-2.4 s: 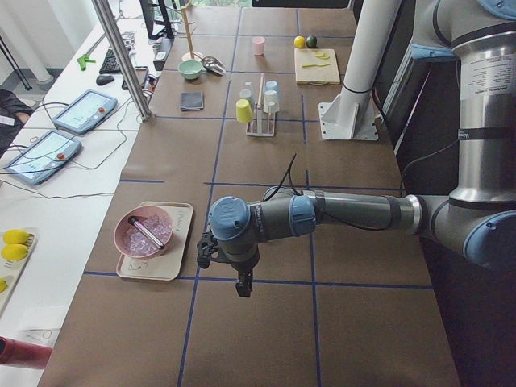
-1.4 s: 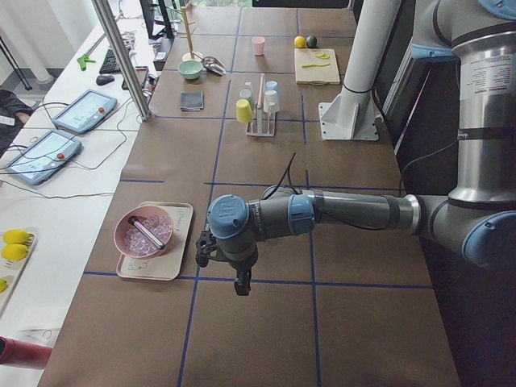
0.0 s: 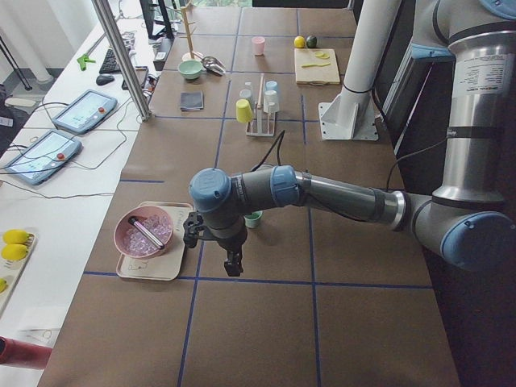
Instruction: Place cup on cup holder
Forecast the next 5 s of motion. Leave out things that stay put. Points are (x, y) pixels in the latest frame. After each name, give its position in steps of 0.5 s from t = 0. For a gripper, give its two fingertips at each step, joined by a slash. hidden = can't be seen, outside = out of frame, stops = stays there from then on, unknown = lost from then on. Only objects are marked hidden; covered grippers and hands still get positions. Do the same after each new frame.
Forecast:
robot's left gripper: (240, 271)/(243, 241) (218, 241)/(227, 216) (209, 217)/(221, 195) (214, 204)/(225, 184) (222, 208)/(233, 190) (229, 215)/(239, 197) (235, 220)/(244, 201) (240, 222)/(247, 204) (245, 222)/(251, 204) (250, 223)/(256, 205) (255, 226)/(261, 208)
robot's right gripper: (254, 5)/outside (249, 10)/(247, 4) (248, 28)/(243, 21) (248, 43)/(241, 34) (253, 48)/(244, 40) (257, 50)/(246, 43) (259, 50)/(247, 45) (262, 50)/(250, 45) stops

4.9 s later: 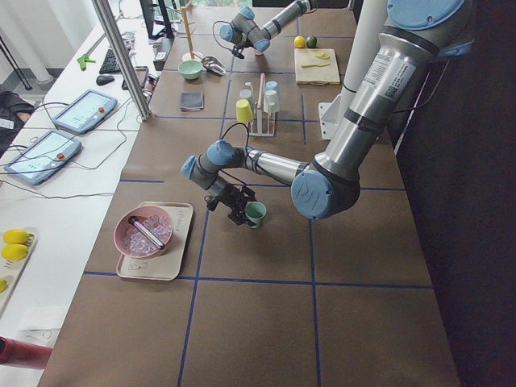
green cup: (255, 214) (258, 213) (257, 207) (247, 191) (237, 174) (225, 151) (215, 128) (219, 106) (224, 84) (241, 66) (257, 67)
pink cup: (258, 46) hidden hidden hidden hidden hidden (245, 39) (239, 35) (233, 33) (237, 49) (243, 59)
robot's left gripper: (254, 226)/(261, 208) (259, 227)/(266, 209) (263, 224)/(267, 211) (252, 212)/(257, 199) (233, 186)/(241, 173) (215, 161)/(227, 151) (204, 133)/(218, 126) (202, 105)/(218, 101) (211, 83)/(226, 80) (230, 70)/(245, 68) (249, 68)/(263, 63)
robot's right gripper: (264, 50)/(254, 45) (266, 50)/(256, 45) (266, 50)/(255, 45) (266, 49)/(256, 45) (266, 48)/(256, 44) (261, 42)/(252, 39) (253, 43)/(244, 39) (248, 40)/(238, 38) (239, 42)/(229, 40) (241, 56)/(229, 53) (251, 67)/(238, 65)

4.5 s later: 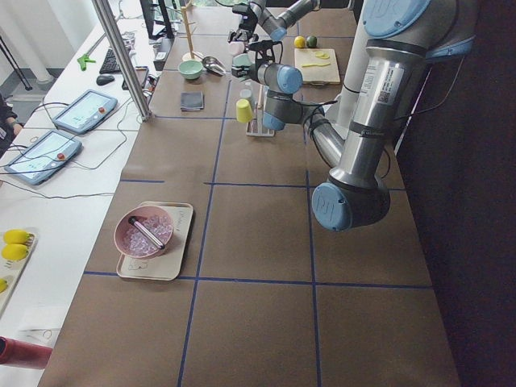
green cup: (241, 65) (257, 67) (263, 74) (266, 81) (268, 87) (269, 92) (270, 100) (270, 109) stops
pink cup: (237, 49) (243, 59) (243, 64) (243, 67) (244, 71) (246, 74) (246, 81) (247, 88) stops
robot's left gripper: (231, 70)/(246, 67) (250, 68)/(263, 64) (257, 75)/(270, 72) (259, 82)/(271, 80) (261, 88)/(273, 86) (261, 92)/(273, 90) (263, 95)/(275, 94) (263, 96)/(278, 94) (262, 94)/(279, 92) (253, 76)/(270, 74) (235, 64)/(253, 65)
robot's right gripper: (241, 56)/(229, 54) (251, 67)/(238, 65) (251, 73)/(239, 71) (249, 77)/(237, 74) (249, 80)/(237, 77) (252, 83)/(240, 80) (252, 84)/(240, 81) (254, 83)/(239, 80) (248, 76)/(233, 72) (236, 58)/(224, 55) (236, 32)/(231, 30)

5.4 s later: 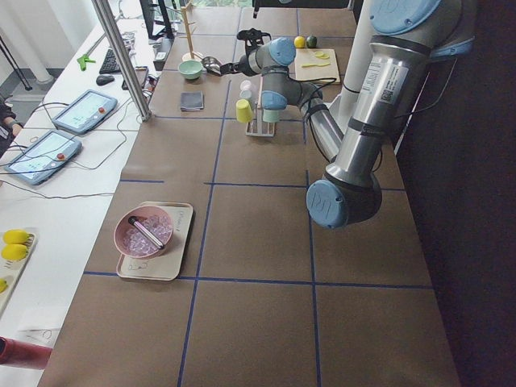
robot's left gripper: (224, 71)/(243, 70) (216, 103)/(236, 96) (207, 145)/(223, 131) (223, 194)/(233, 176) (227, 239)/(232, 214) (228, 283)/(233, 254) (230, 295)/(236, 266) (230, 291)/(236, 262) (234, 279)/(238, 250) (234, 283)/(239, 254) (235, 289)/(239, 260)
robot's right gripper: (252, 20)/(252, 18) (261, 17)/(263, 13) (268, 9)/(269, 3) (271, 4)/outside outside (272, 2)/outside (270, 3)/outside (265, 1)/outside stops

